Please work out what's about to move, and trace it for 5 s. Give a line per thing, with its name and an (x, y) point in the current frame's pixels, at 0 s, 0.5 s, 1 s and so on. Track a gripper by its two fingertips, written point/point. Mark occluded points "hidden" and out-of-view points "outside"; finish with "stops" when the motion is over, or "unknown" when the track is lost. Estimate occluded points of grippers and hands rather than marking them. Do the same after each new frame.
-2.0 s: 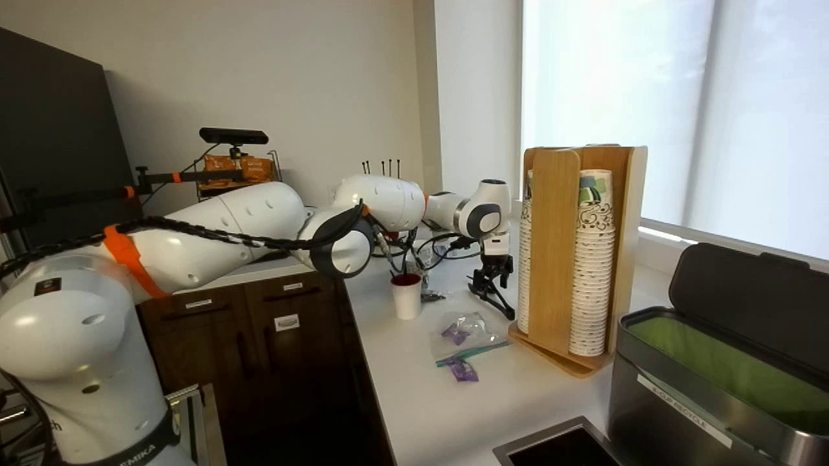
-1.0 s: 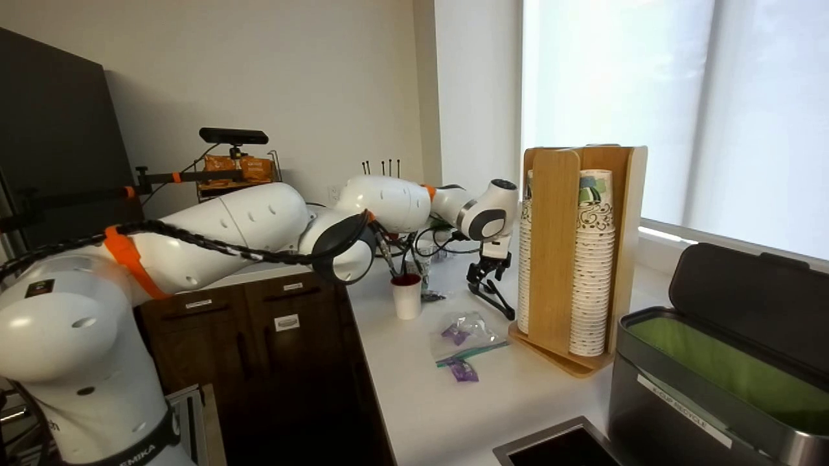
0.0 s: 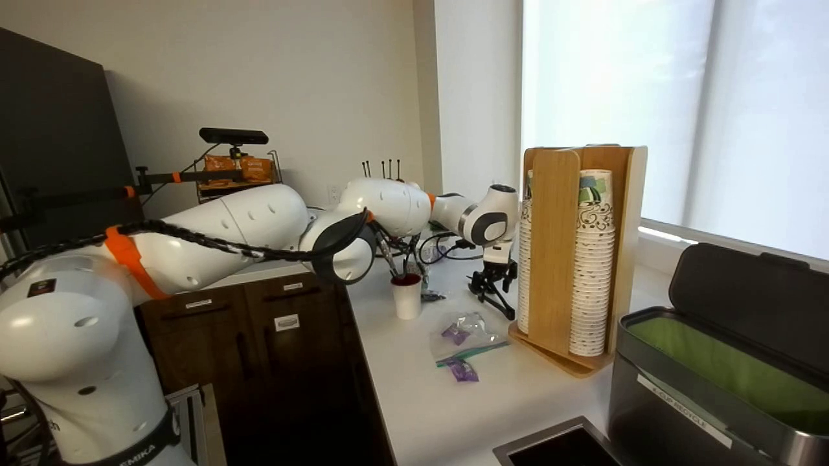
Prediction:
black kitchen tongs: (494, 299) (488, 300) (486, 294) (491, 280) (494, 264) (496, 258) (500, 238) (504, 227) (502, 222) (495, 199) (485, 179)
gripper: (482, 302)/(505, 292) (484, 308)/(499, 301) (491, 304)/(499, 301) (503, 287)/(509, 282) (508, 269)/(512, 263) (511, 263)/(514, 257) (515, 234)/(515, 228) (518, 223)/(518, 217) (518, 222)/(517, 216) (509, 193)/(505, 189) (496, 164)/(492, 162)

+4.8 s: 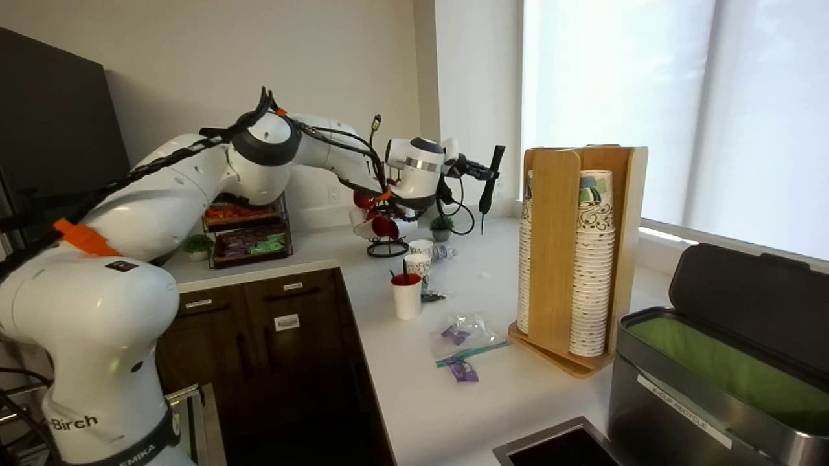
black kitchen tongs: (491, 185) (475, 170) (464, 182) (453, 206) (451, 206) (443, 210) (435, 215) (426, 219) (424, 227) (427, 238) (429, 244)
gripper: (498, 175)/(493, 172) (483, 155)/(479, 152) (469, 171)/(466, 166) (456, 201)/(456, 194) (456, 198)/(455, 192) (452, 199)/(449, 195) (442, 207)/(438, 204) (433, 211)/(428, 208) (433, 216)/(428, 213) (439, 226)/(433, 224) (439, 232)/(434, 229)

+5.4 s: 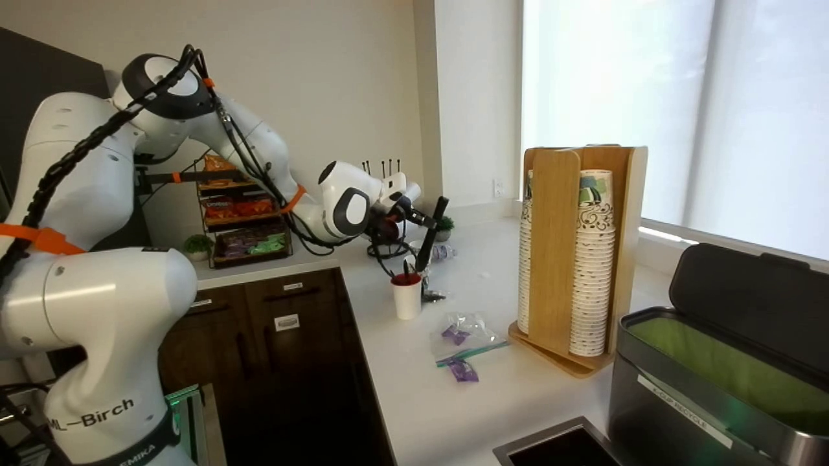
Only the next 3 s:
black kitchen tongs: (427, 242) (419, 247) (417, 253) (415, 258) (414, 265) stops
gripper: (438, 229)/(433, 227) (429, 234)/(423, 232) (426, 239)/(421, 237) (422, 244)/(417, 243) (422, 255)/(416, 255) (421, 261)/(414, 260) (429, 249)/(413, 247)

